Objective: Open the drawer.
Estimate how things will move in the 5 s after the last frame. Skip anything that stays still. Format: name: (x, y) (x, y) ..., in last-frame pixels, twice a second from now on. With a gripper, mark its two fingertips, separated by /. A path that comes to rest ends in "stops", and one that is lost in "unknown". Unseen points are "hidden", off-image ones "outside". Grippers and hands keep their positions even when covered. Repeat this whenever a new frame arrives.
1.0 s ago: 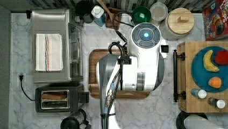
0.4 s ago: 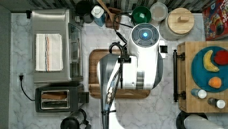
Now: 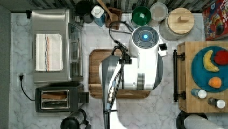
gripper: (147, 67)/(131, 59) (158, 65)/(140, 64) (182, 65)/(164, 65) (199, 71)/(180, 70) (196, 68)/(178, 67) (189, 64)/(172, 65) (184, 70)/(168, 70) (182, 75)/(167, 74) (179, 76)/(164, 75) (179, 76)/(164, 75) (176, 75)/(162, 73)

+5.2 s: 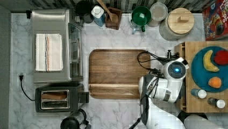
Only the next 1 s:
wooden drawer with black handle: (198, 77) (185, 77) (172, 77)
gripper: (172, 74)/(158, 72) (155, 71)/(140, 69) (141, 71)/(127, 69)

